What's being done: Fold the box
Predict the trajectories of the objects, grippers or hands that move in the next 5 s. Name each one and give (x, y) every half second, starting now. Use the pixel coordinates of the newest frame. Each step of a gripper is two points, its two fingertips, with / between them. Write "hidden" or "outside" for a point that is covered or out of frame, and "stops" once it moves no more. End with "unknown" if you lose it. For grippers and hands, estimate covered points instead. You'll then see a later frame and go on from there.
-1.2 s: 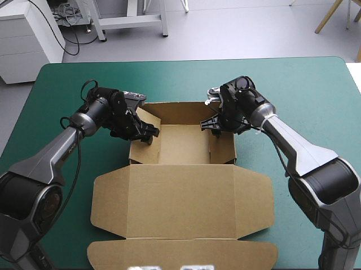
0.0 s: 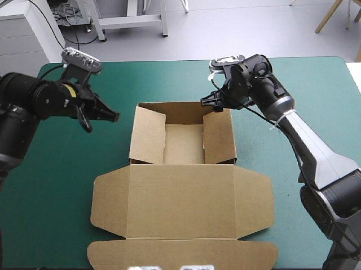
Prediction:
brown cardboard box: (183, 194) (184, 195) (185, 197) (229, 185) (282, 170) (313, 161) stops
left gripper: (99, 107)/(89, 102) (89, 153)/(82, 149) (80, 198)/(76, 196) (77, 213)/(73, 212) (76, 222)/(72, 220) (75, 227)/(72, 226) stops
right gripper: (218, 111)/(239, 109) (220, 123)/(233, 121) (221, 135)/(228, 133) (269, 131)/(273, 129) (328, 123)/(329, 123) (360, 116)/(360, 117) (360, 110)/(360, 112) (359, 108)/(360, 110) (339, 149)/(349, 149) (304, 198)/(309, 196) (297, 212)/(301, 210)

